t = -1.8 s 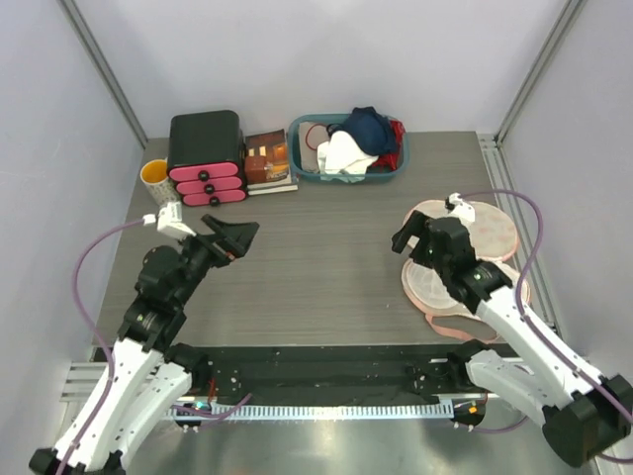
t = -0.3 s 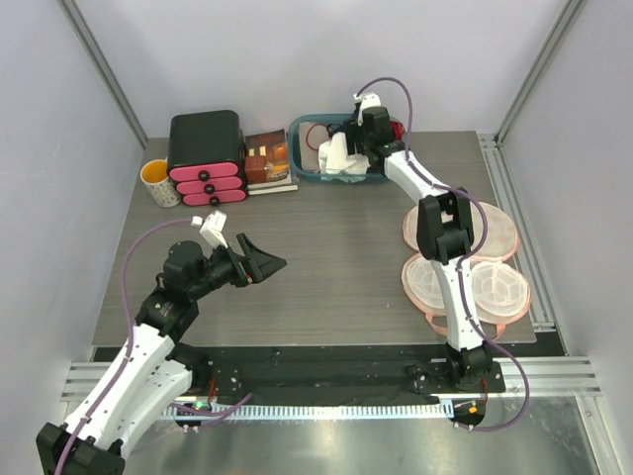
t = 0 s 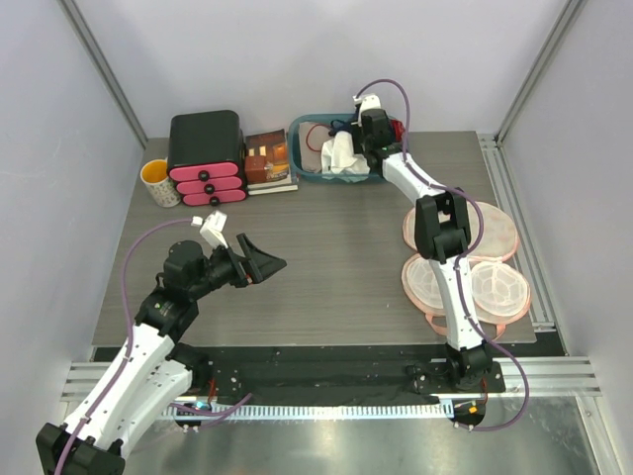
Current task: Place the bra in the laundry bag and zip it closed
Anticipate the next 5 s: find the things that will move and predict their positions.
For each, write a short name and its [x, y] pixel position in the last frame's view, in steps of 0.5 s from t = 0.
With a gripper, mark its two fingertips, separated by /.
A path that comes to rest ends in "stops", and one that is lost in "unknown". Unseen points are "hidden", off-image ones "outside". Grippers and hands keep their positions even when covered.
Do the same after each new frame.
navy blue bra: [365, 133] [365, 133] [365, 133] [368, 129] [370, 128] [374, 122] [372, 148] [373, 226] [350, 258] [321, 267] [316, 268]
robot's left gripper: [267, 265]/[285, 261] [266, 264]/[285, 260] [266, 264]/[284, 260] [266, 264]/[285, 260] [266, 265]/[285, 261] [270, 266]/[287, 261] [267, 263]/[282, 258] [258, 262]/[276, 258] [241, 264]/[263, 254] [224, 282]/[249, 264] [266, 275]/[288, 262]
robot's right gripper: [359, 142]/[373, 139] [360, 140]/[377, 136] [360, 141]/[381, 136] [366, 136]/[392, 133] [380, 135]/[389, 134] [390, 122]/[391, 122] [370, 88]/[372, 88] [379, 189]/[381, 189] [340, 228]/[348, 224] [309, 273]/[337, 259] [354, 283]/[384, 288]

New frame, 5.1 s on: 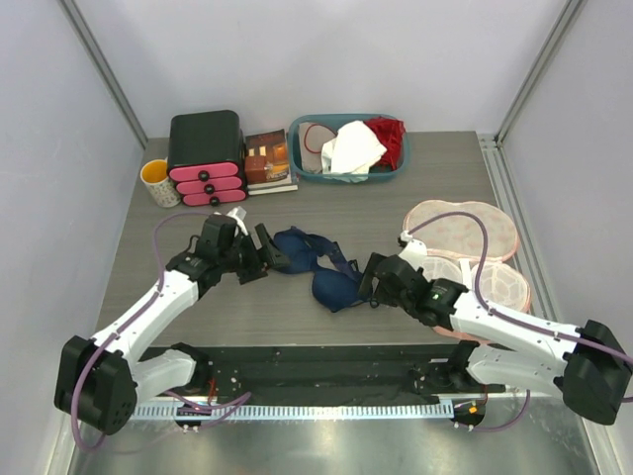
navy blue bra: [316, 268] [316, 268] [339, 257] [419, 234] [479, 219] [494, 221] [479, 226] [451, 236] [394, 251] [383, 260] [382, 265]
pink mesh laundry bag: [465, 262] [465, 262] [465, 262] [465, 262] [465, 262] [465, 262] [468, 262] [445, 261] [388, 254] stops
robot's left gripper: [269, 273]/[290, 261] [288, 282]/[309, 277] [288, 282]/[307, 278] [317, 274]/[335, 269] [384, 283]/[399, 281] [399, 278]/[408, 277] [403, 274]/[409, 273] [388, 273]/[388, 273] [322, 273]/[328, 272] [293, 261]/[312, 259] [314, 275]/[331, 274]
robot's right gripper: [358, 283]/[387, 292] [348, 294]/[365, 307] [363, 283]/[364, 284] [433, 228]/[435, 229] [503, 216]/[505, 216] [517, 222]/[519, 223] [497, 227]/[499, 228] [481, 234]/[482, 234] [402, 242]/[403, 241] [401, 253]/[402, 253] [424, 273]/[426, 274]

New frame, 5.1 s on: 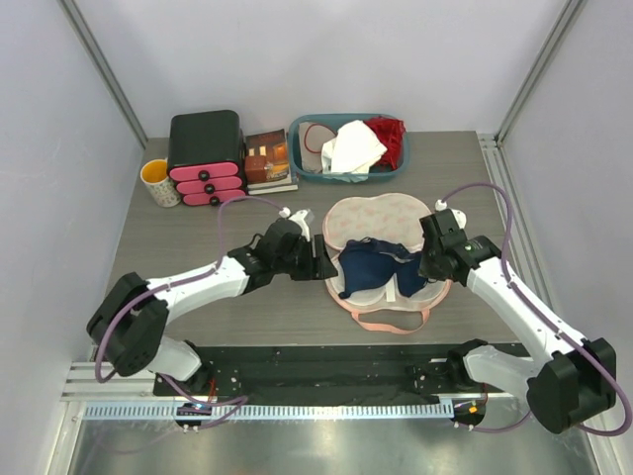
navy blue bra: [383, 266] [383, 266] [380, 263] [378, 261] [377, 259] stops
pink mesh laundry bag: [386, 253] [387, 253] [380, 251] [374, 249] [371, 247] stops
robot's left gripper: [320, 273]/[337, 273] [340, 269]/[354, 267] [344, 273]/[358, 271] [346, 270]/[346, 269] [335, 268]/[345, 266] [337, 268]/[352, 262] [340, 269]/[353, 263] [347, 258]/[348, 258] [342, 264]/[342, 264] [340, 258]/[340, 258] [349, 262]/[349, 262]
robot's right gripper: [424, 273]/[426, 273] [421, 269]/[433, 272] [421, 265]/[453, 276] [421, 259]/[445, 268] [421, 260]/[430, 263] [419, 257]/[428, 260] [418, 258]/[426, 261] [420, 259]/[425, 260] [416, 253]/[418, 254] [411, 257]/[414, 257] [408, 261]/[416, 262]

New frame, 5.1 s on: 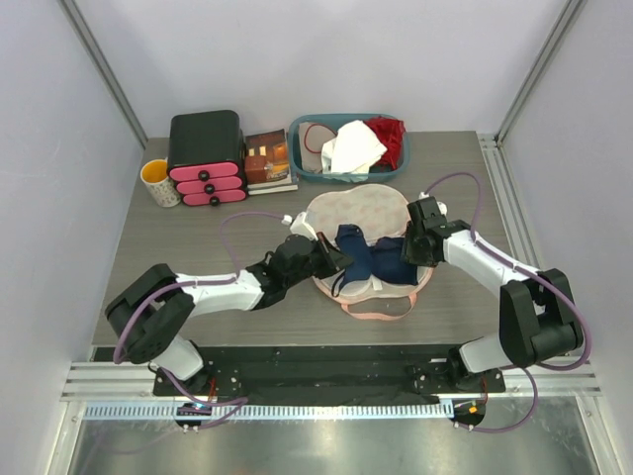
robot's left gripper: [351, 259]/[351, 259] [344, 254]/[344, 254] [344, 257]/[345, 257] [347, 254]/[348, 254] [351, 254]/[351, 254] [351, 254]/[351, 253] [353, 248]/[353, 248] [353, 250]/[353, 250] [352, 250]/[352, 250] [345, 257]/[345, 257] [339, 264]/[340, 264]
robot's right gripper: [405, 260]/[419, 263] [396, 266]/[423, 268] [366, 262]/[394, 263] [339, 288]/[358, 283] [331, 287]/[347, 281] [350, 279]/[350, 279] [342, 288]/[354, 284] [330, 286]/[343, 280] [347, 273]/[348, 273] [353, 274]/[354, 274] [352, 280]/[366, 278]

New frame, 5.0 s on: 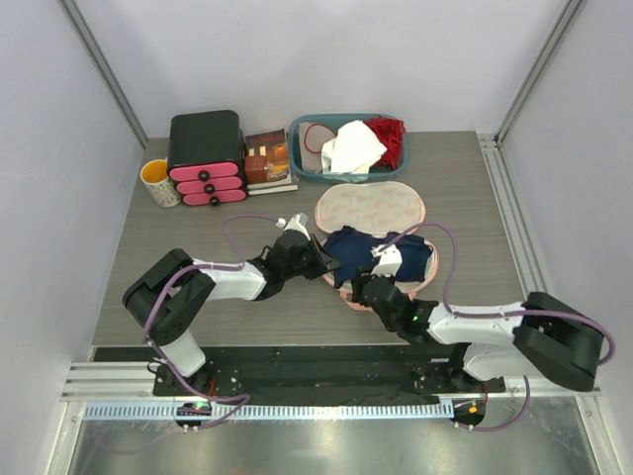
pink mesh laundry bag: [375, 241] [375, 241] [375, 241] [375, 241] [375, 241] [374, 241] [372, 241] [368, 242] [364, 244] stops
robot's left gripper: [339, 264]/[339, 264] [322, 269]/[342, 264] [305, 271]/[319, 264] [317, 273]/[322, 268] [319, 272]/[320, 272] [322, 269]/[322, 269] [319, 271]/[319, 271] [318, 272]/[318, 272] [313, 275]/[314, 275] [284, 262]/[302, 255] [292, 222]/[301, 219]
robot's right gripper: [353, 280]/[368, 278] [361, 278]/[387, 277] [347, 285]/[368, 283] [332, 291]/[346, 289] [332, 292]/[343, 291] [339, 287]/[346, 286] [347, 274]/[354, 274] [356, 273]/[363, 272] [374, 262]/[395, 266] [403, 276]/[428, 289] [405, 277]/[430, 290]

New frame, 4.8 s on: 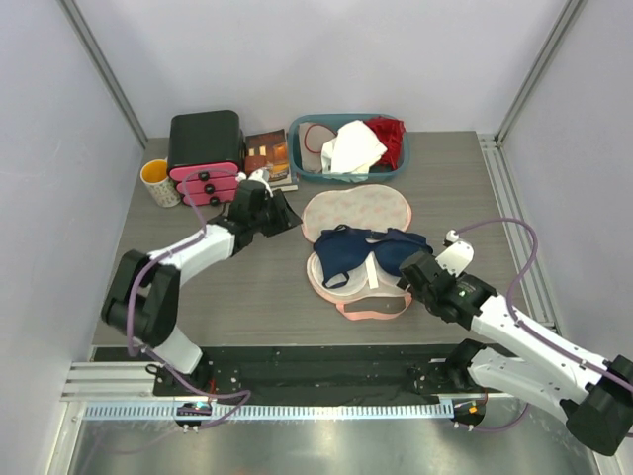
navy blue bra: [371, 251] [371, 251] [371, 251] [370, 253] [368, 257] [368, 261] [370, 266] [373, 271] [376, 272] [384, 275] [394, 278]
pink mesh laundry bag: [362, 245] [362, 245] [362, 245] [362, 247] [361, 248] [363, 255] [367, 261] [372, 268] [374, 271] [378, 276] [383, 283]
robot's left gripper: [290, 225]/[301, 221] [298, 210]/[308, 207] [303, 209]/[312, 209] [308, 211]/[308, 211] [307, 209]/[307, 209] [315, 226]/[315, 226] [324, 241]/[324, 241] [335, 262]/[336, 262] [341, 269]/[342, 269] [357, 289]/[358, 289] [385, 304]/[385, 304]
robot's right gripper: [406, 278]/[431, 292] [405, 278]/[429, 291] [405, 279]/[430, 292] [404, 279]/[429, 292] [417, 280]/[441, 295] [417, 259]/[436, 275] [411, 253]/[428, 265] [410, 253]/[425, 263] [408, 258]/[426, 270] [409, 272]/[427, 284] [406, 278]/[418, 287]

